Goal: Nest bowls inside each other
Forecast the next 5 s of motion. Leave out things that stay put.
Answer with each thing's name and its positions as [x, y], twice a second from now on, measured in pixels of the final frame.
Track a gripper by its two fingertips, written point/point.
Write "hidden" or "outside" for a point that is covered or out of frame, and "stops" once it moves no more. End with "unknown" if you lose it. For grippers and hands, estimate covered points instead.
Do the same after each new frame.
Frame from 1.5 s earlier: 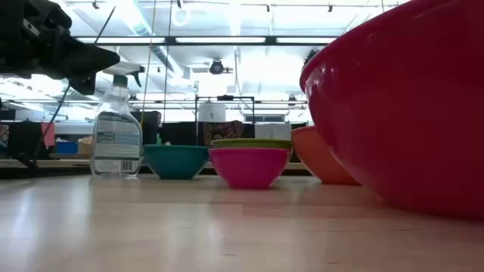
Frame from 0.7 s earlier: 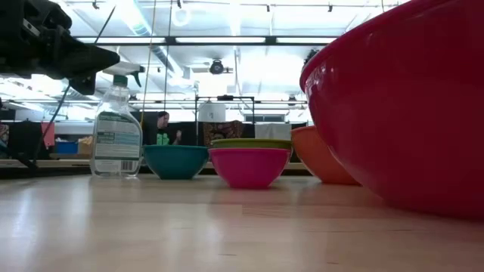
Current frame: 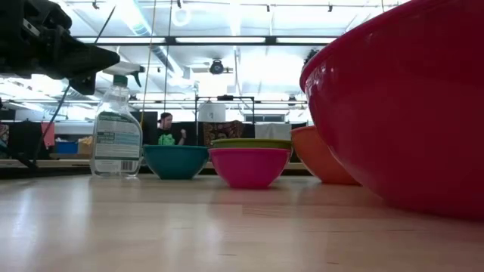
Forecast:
orange bowl: [348, 154] [348, 154] [348, 154] [348, 154] [348, 154] [348, 154] [348, 154] [346, 152] [356, 124] [383, 55] hidden
robot's left gripper: [118, 59]/[117, 58] [118, 59]/[117, 58] [118, 46]/[117, 44] [116, 26]/[115, 24] [138, 39]/[137, 38] [172, 41]/[171, 33] [173, 44]/[173, 30] stops
robot's right gripper: [397, 37]/[395, 43] [397, 37]/[395, 43] [397, 36]/[395, 43] [397, 18]/[397, 24] [394, 46]/[396, 50] [396, 107]/[399, 107] [382, 139]/[390, 141] [384, 159]/[385, 159] [351, 105]/[351, 105] [370, 63]/[369, 65] [399, 105]/[398, 105]

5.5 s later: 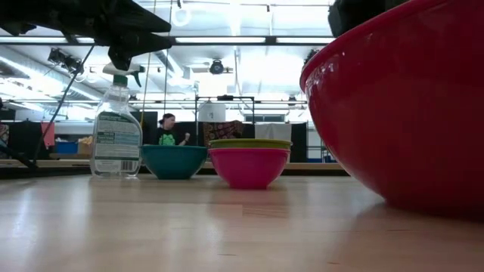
lime green bowl: [250, 158] [250, 158] [250, 159] [250, 159] [265, 123] hidden hidden hidden hidden hidden hidden
teal bowl: [174, 162] [174, 162] [173, 162] [172, 162] [172, 162] [172, 162] [172, 162] [172, 162] [172, 162] [171, 162] [217, 104]
robot's left gripper: [173, 43]/[172, 28] [175, 49]/[176, 34] [174, 52]/[175, 38] [174, 52]/[175, 38] [174, 52]/[175, 37] [174, 53]/[175, 38] [175, 47]/[176, 31] [170, 80]/[174, 71] [167, 125]/[168, 132] [160, 170]/[159, 176] [215, 127]/[215, 127]
robot's right gripper: [411, 92]/[394, 103] [301, 107]/[308, 110] [288, 148]/[300, 150] [282, 156]/[287, 157] [290, 134]/[291, 135] [311, 36]/[310, 38] [384, 91]/[382, 92] [409, 105]/[390, 112] [402, 35]/[376, 59] [398, 19]/[373, 42] [390, 18]/[374, 35]

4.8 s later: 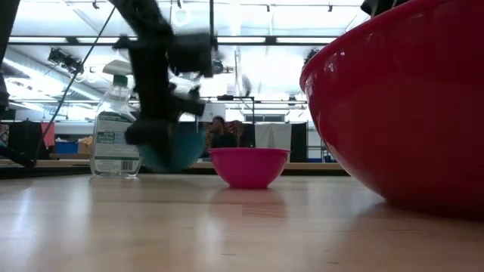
teal bowl: [171, 152] [285, 31] hidden hidden hidden hidden hidden hidden hidden hidden hidden
small pink bowl: [249, 168] [249, 168] [249, 168] [249, 168] [249, 168] [248, 168] [247, 168] [247, 161] [317, 89] [387, 21] hidden
robot's left gripper: [171, 164]/[170, 164] [298, 37]/[298, 37] [467, 14]/[467, 14] outside [333, 27]/[334, 19] [244, 151]/[240, 161] [249, 140]/[245, 152] [247, 160]/[245, 165] [304, 43]/[304, 44] outside [458, 45]/[458, 45]
robot's right gripper: [395, 20]/[374, 40] outside/[375, 18] [386, 9]/[386, 25] [387, 12]/[387, 27] [388, 12]/[387, 27] [384, 7]/[383, 23] [384, 7]/[383, 23] [383, 6]/[382, 22] [381, 6]/[380, 22] [378, 2]/[377, 19] outside/[375, 16]

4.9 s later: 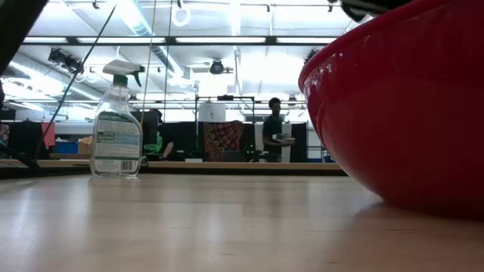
robot's left gripper: [460, 8]/[460, 8] [456, 83]/[468, 83] [326, 27]/[322, 26] [256, 2]/outside outside [235, 64]/[230, 64] [176, 39]/[170, 35] [137, 37]/[129, 29] [124, 62]/[115, 55] [115, 60]/[104, 53] [116, 62]/[105, 52]
robot's right gripper: outside/[375, 16] outside/[374, 15] [380, 8]/[379, 21] [414, 2]/[398, 27] outside/[410, 18] outside/[413, 24] outside/[423, 25] [421, 21]/[402, 38] [404, 33]/[392, 48] [398, 34]/[389, 49] [398, 34]/[389, 49]

